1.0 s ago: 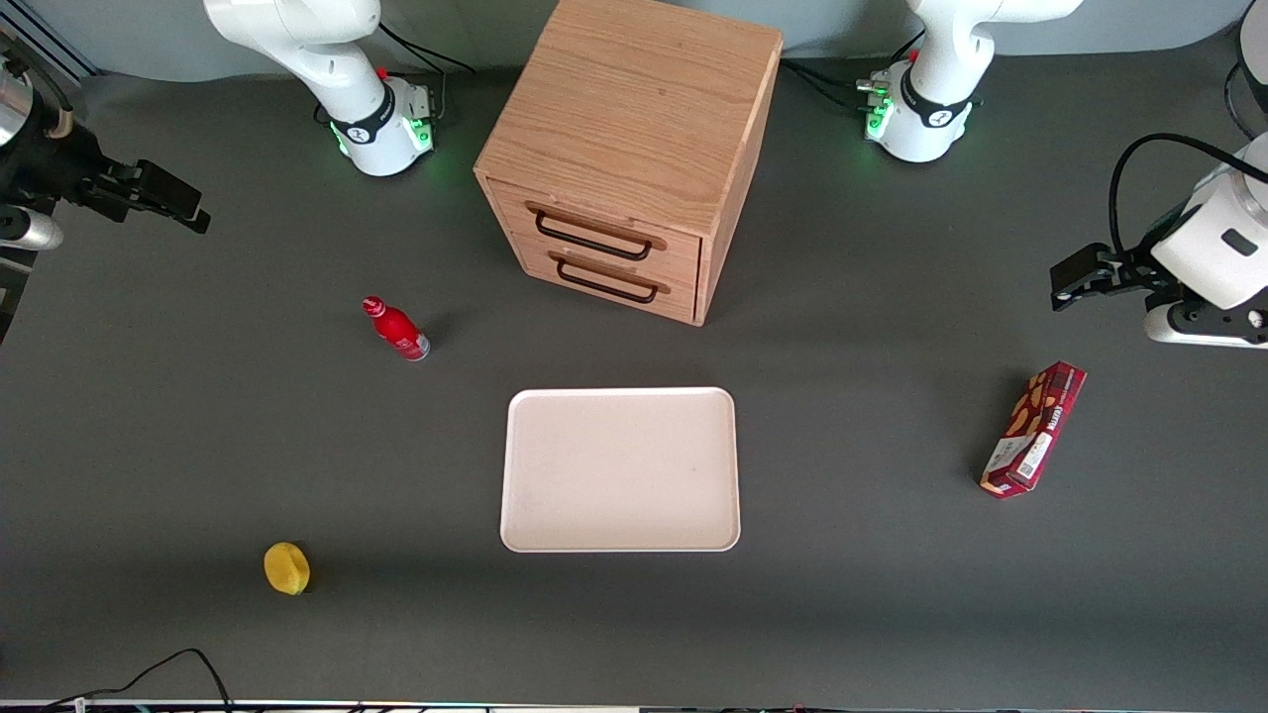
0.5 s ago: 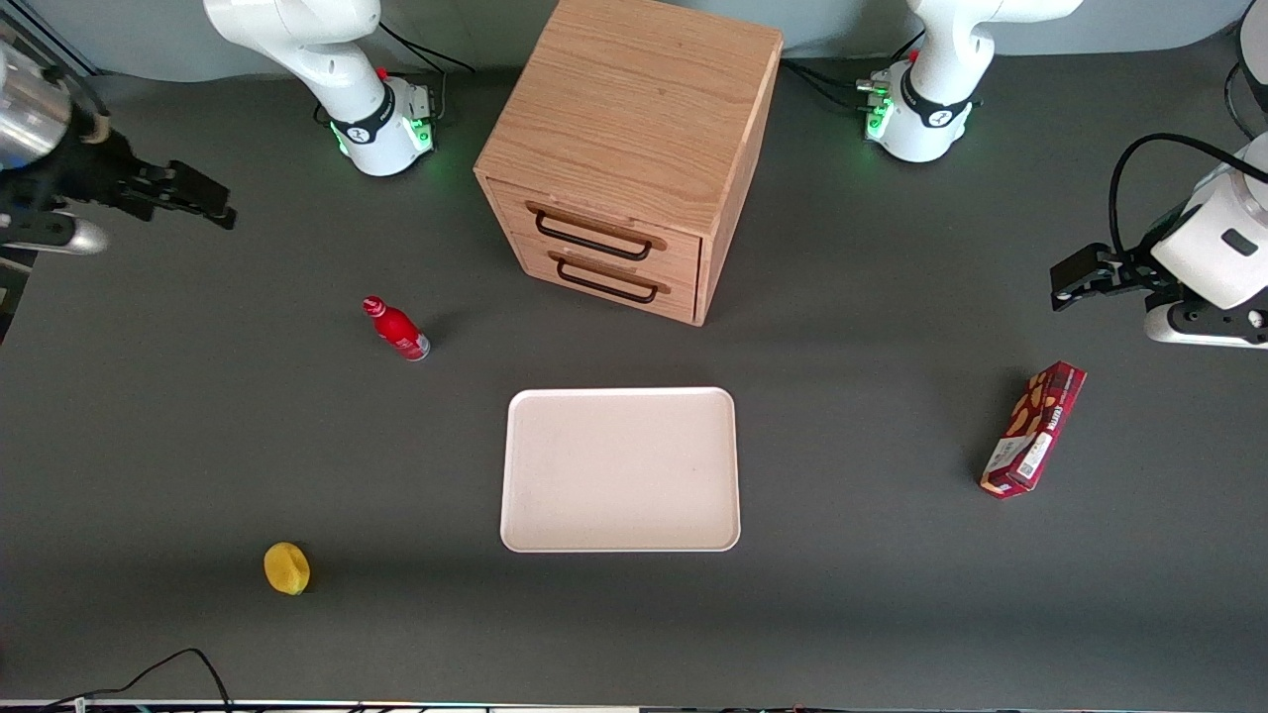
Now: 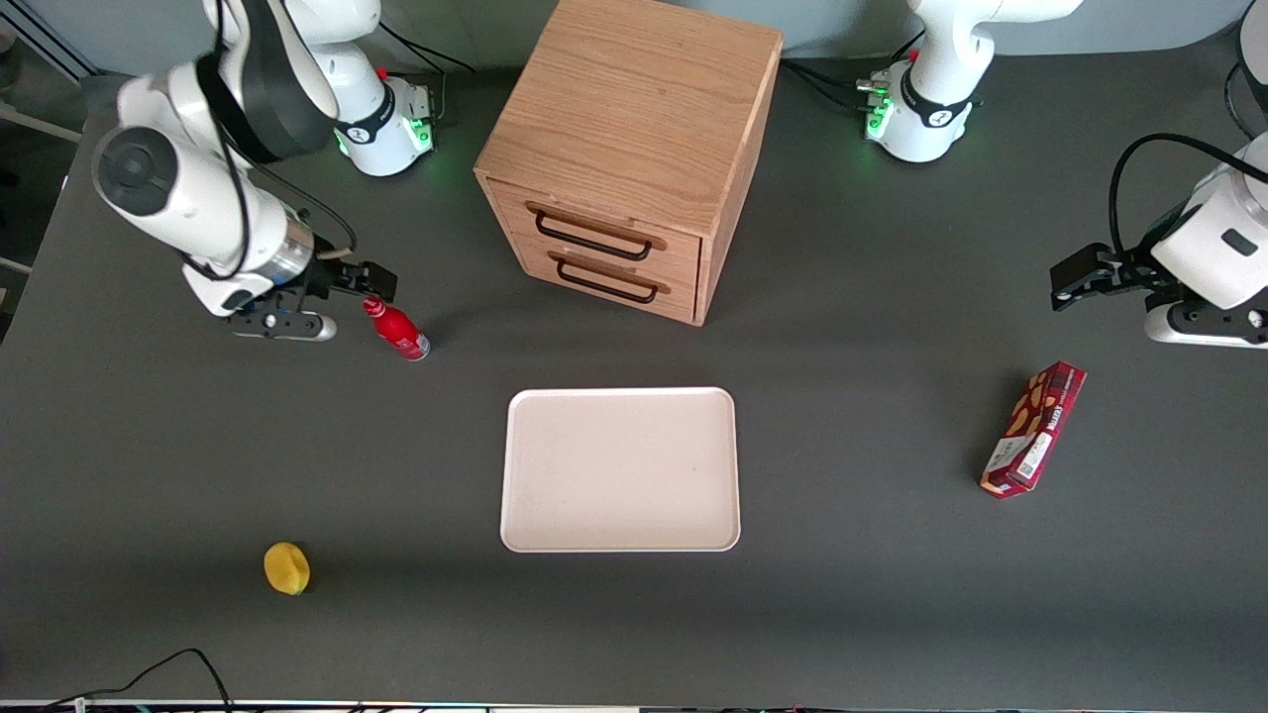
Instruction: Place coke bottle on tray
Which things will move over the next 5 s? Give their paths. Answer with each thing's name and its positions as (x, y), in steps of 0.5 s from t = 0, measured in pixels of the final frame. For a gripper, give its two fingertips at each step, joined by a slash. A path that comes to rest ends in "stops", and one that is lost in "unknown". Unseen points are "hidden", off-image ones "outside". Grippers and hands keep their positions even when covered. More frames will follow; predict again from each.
red coke bottle: (398, 331) (398, 331) (398, 331) (400, 331) (373, 321) (378, 343) (460, 426) (516, 491) (520, 514) stops
gripper: (330, 293)/(390, 296) (359, 305)/(411, 309) (359, 305)/(406, 309) (375, 308)/(393, 309) (355, 299)/(375, 300) (300, 291)/(324, 291) (449, 416)/(470, 421) (482, 486)/(501, 493) (487, 499)/(510, 508) (444, 480)/(502, 500) (289, 366)/(366, 382)

